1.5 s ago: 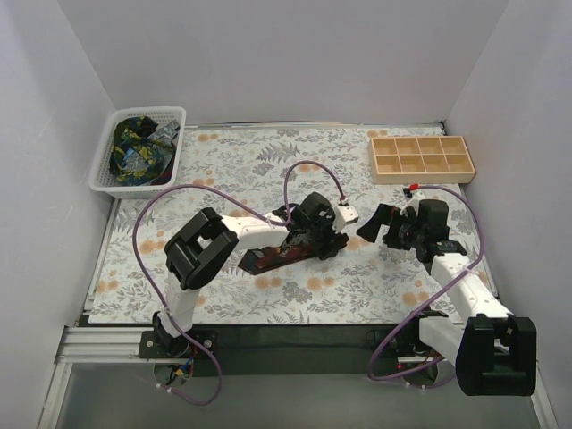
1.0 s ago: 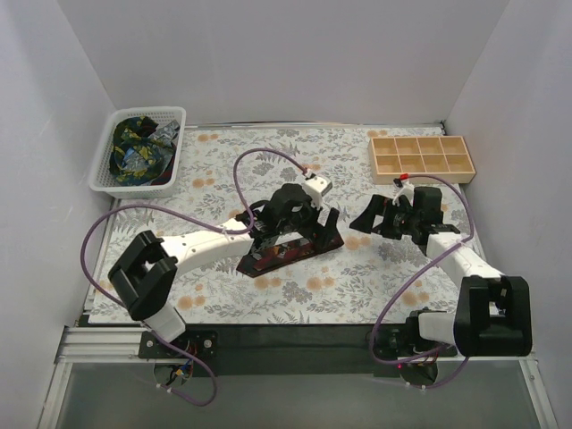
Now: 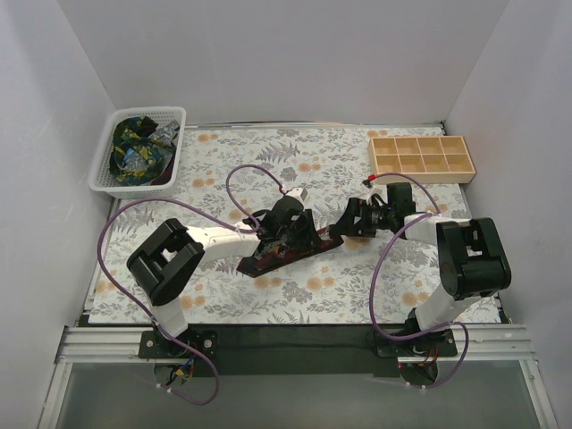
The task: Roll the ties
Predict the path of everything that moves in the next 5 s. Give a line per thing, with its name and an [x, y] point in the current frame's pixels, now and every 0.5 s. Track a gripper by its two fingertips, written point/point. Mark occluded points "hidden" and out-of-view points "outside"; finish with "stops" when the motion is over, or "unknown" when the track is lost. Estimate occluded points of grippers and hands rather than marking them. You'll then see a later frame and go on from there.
dark red patterned tie: [290, 254] [290, 252] [290, 251] [291, 249] [293, 247] [296, 244] [299, 242] [303, 241] [312, 235] [324, 225] [316, 227]
robot's left gripper: [319, 239]/[323, 235] [314, 240]/[317, 237] [315, 243]/[317, 240] [308, 240]/[315, 232] [283, 236]/[286, 232] [279, 243]/[280, 243] [280, 243]/[280, 243] [280, 243]/[280, 243] [276, 248]/[277, 247] [273, 250]/[285, 238] [257, 247]/[275, 228]
robot's right gripper: [331, 231]/[344, 233] [322, 233]/[331, 232] [321, 234]/[324, 233] [326, 229]/[329, 228] [328, 228]/[331, 227] [330, 227]/[333, 227] [333, 225]/[336, 225] [336, 225]/[339, 226] [342, 220]/[346, 221] [351, 210]/[356, 209] [348, 212]/[352, 209]

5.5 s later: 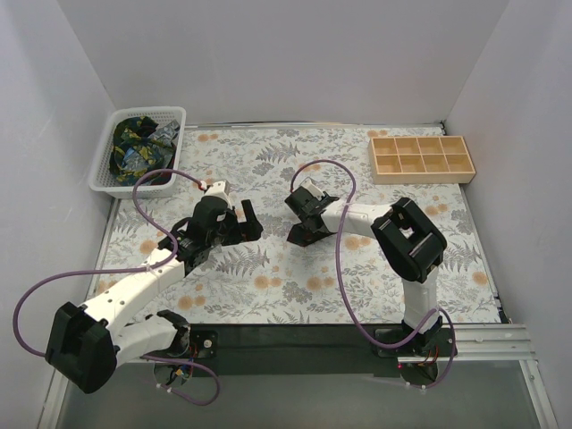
dark red patterned tie: [314, 230] [313, 231] [315, 231] [318, 230] [319, 230] [319, 230] [319, 230] [319, 233] [309, 239] [299, 244] [299, 245]
robot's left gripper: [244, 237]/[261, 215] [244, 236]/[260, 213] [255, 241]/[270, 218] [299, 237]/[318, 218] [309, 235]/[331, 223] [309, 234]/[334, 229] [308, 242]/[326, 242] [312, 242]/[321, 243] [293, 257]/[309, 258] [289, 246]/[315, 247] [307, 231]/[332, 235]
robot's right gripper: [341, 219]/[345, 216] [329, 226]/[339, 219] [314, 234]/[332, 222] [343, 208]/[366, 203] [344, 207]/[362, 208] [340, 210]/[356, 211] [340, 211]/[356, 212] [339, 211]/[354, 212] [337, 221]/[351, 221] [340, 218]/[357, 218] [341, 224]/[359, 224]

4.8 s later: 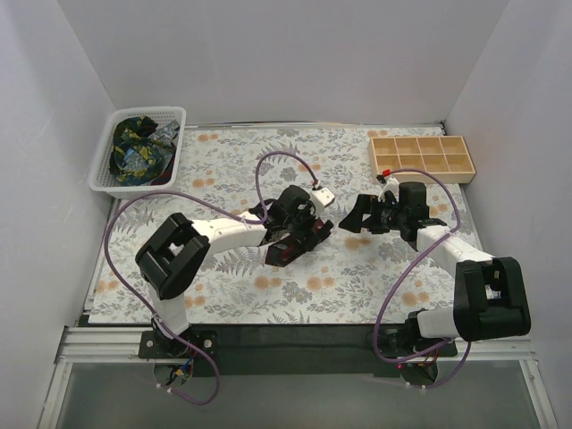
dark red patterned tie: [299, 245] [299, 245] [299, 250] [299, 250] [299, 250] [299, 250] [299, 250] [300, 250] [304, 247] [315, 239] hidden
robot's left gripper: [303, 232]/[329, 235] [313, 237]/[329, 240] [320, 248]/[326, 250] [311, 237]/[335, 241] [303, 239]/[317, 225] [306, 244]/[314, 233] [307, 245]/[312, 239] [308, 244]/[311, 239] [309, 247]/[313, 239] [293, 246]/[306, 224] [259, 246]/[273, 225]
robot's right gripper: [341, 223]/[359, 223] [341, 224]/[359, 224] [340, 224]/[357, 224] [338, 226]/[354, 226] [325, 229]/[339, 229] [319, 232]/[332, 232] [315, 237]/[326, 236] [311, 238]/[319, 237] [315, 238]/[318, 238] [326, 225]/[331, 222] [327, 226]/[331, 221]

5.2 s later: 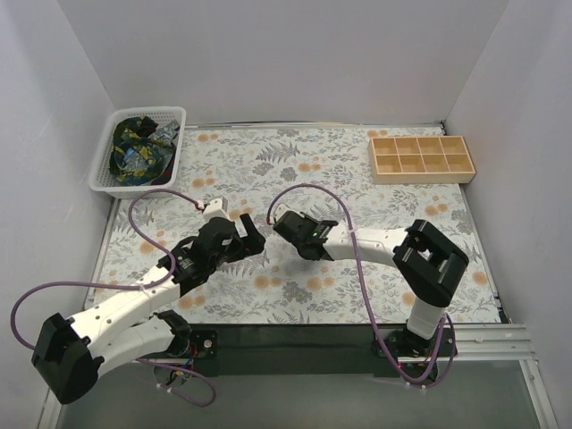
robot's left gripper: [249, 248]/[261, 226] [240, 252]/[251, 229] [244, 261]/[258, 237] [279, 258]/[300, 238] [309, 258]/[336, 251] [309, 251]/[338, 249] [312, 244]/[340, 248] [315, 243]/[342, 247] [314, 251]/[341, 256] [317, 254]/[342, 258] [323, 254]/[335, 257]
robot's right gripper: [321, 234]/[325, 229] [311, 253]/[318, 241] [297, 259]/[313, 237] [324, 223]/[348, 212] [327, 224]/[345, 222] [332, 230]/[350, 230] [343, 226]/[362, 227] [346, 230]/[365, 233] stops

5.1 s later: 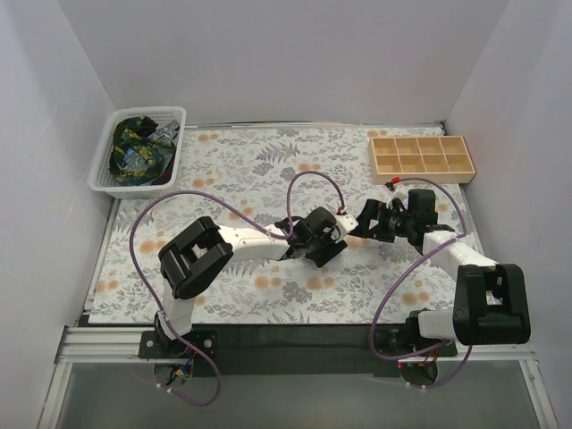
dark red patterned tie: [324, 248] [324, 248] [324, 248] [324, 248] [324, 247] [324, 246] [324, 246] [324, 246] [324, 246] [331, 227] [377, 161]
robot's left gripper: [323, 255]/[335, 258] [313, 253]/[338, 261] [315, 238]/[342, 240] [304, 252]/[325, 237] [311, 252]/[323, 239] [309, 252]/[316, 242] [311, 251]/[318, 241] [313, 251]/[318, 244] [314, 252]/[319, 246] [290, 235]/[304, 210] [227, 200]/[243, 176]
robot's right gripper: [345, 230]/[362, 234] [345, 231]/[361, 234] [342, 231]/[356, 236] [331, 235]/[344, 237] [327, 240]/[339, 241] [323, 243]/[333, 243] [319, 243]/[327, 243] [319, 245]/[325, 244] [319, 246]/[322, 245] [321, 233]/[326, 232] [382, 153]/[389, 153]

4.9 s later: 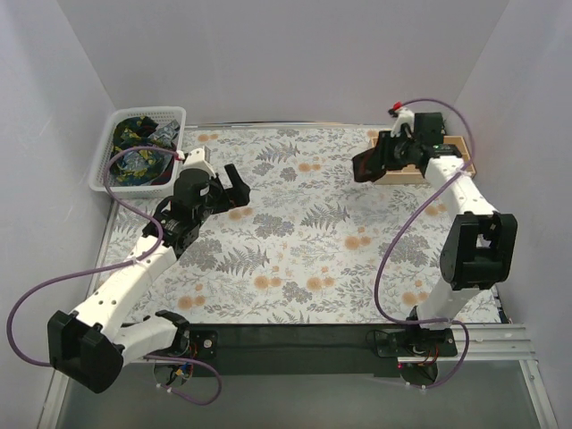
dark red patterned tie: [367, 165] [418, 146] [433, 145] [435, 151] [438, 156] [439, 160] [436, 163] [435, 164] [434, 164] [428, 164] [428, 164]
robot's left gripper: [231, 199]/[246, 175] [208, 218]/[228, 196] [203, 224]/[224, 204] [203, 224]/[224, 204] [203, 225]/[225, 205] [204, 226]/[225, 206] [206, 225]/[228, 206] [206, 226]/[228, 207] [207, 224]/[229, 204] [205, 216]/[226, 196] [198, 208]/[217, 186]
robot's right gripper: [367, 163]/[374, 163] [431, 132]/[439, 132] [450, 148]/[459, 147] [438, 145]/[446, 145] [438, 153]/[446, 153] [439, 157]/[447, 157] [434, 161]/[442, 160] [429, 164]/[437, 163] [424, 163]/[441, 162] [434, 141]/[461, 140] [433, 160]/[462, 165]

